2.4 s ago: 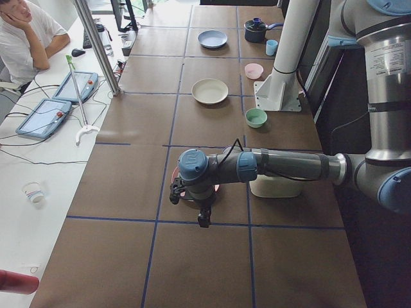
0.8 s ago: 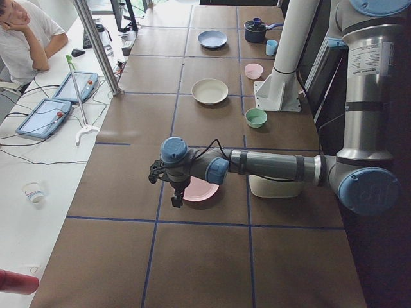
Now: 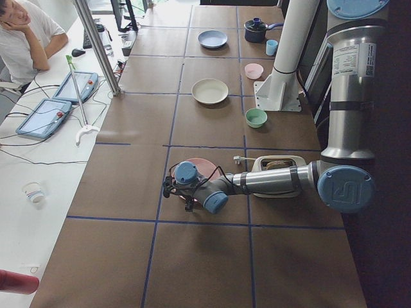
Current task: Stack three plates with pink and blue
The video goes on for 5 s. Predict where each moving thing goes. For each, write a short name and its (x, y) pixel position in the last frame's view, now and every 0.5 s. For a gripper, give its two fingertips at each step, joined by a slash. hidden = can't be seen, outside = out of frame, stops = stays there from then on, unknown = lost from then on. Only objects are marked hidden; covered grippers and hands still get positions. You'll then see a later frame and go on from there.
pink plate: (196, 179) (195, 169) (194, 145) (195, 103) (203, 91) (206, 91) (208, 90) stops
left gripper: (189, 210)/(189, 206) (189, 198)/(190, 194) (188, 171)/(189, 167) (187, 123)/(188, 120) (198, 106)/(199, 104) (199, 109)/(199, 106) (199, 112)/(200, 109) (197, 131)/(198, 128) (189, 188)/(191, 185) (189, 214)/(191, 211) (194, 221)/(196, 218)

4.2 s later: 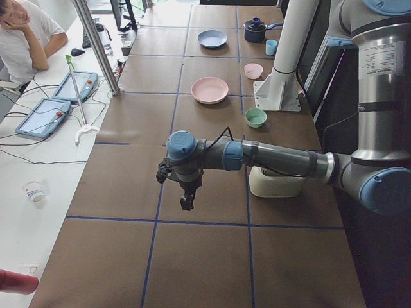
blue plate: (213, 39) (213, 39) (213, 39) (209, 40) (205, 41) (201, 42) (199, 60) (202, 74) (209, 86) (210, 89) (210, 89)
left gripper: (186, 210)/(188, 207) (191, 217)/(193, 214) (195, 224)/(197, 220) (196, 225)/(198, 222) (196, 226)/(198, 222) (196, 226)/(198, 223) (196, 225)/(198, 222) (197, 226)/(199, 223) (197, 227)/(199, 224) (194, 227)/(196, 224) (194, 228)/(196, 224)
right gripper: outside outside (211, 32)/(211, 30) (209, 33)/(209, 31) (206, 34)/(207, 33) (204, 35)/(204, 34) (203, 52)/(204, 51) (207, 64)/(207, 63) (213, 74)/(213, 72) (199, 59)/(200, 57) (194, 40)/(195, 38)

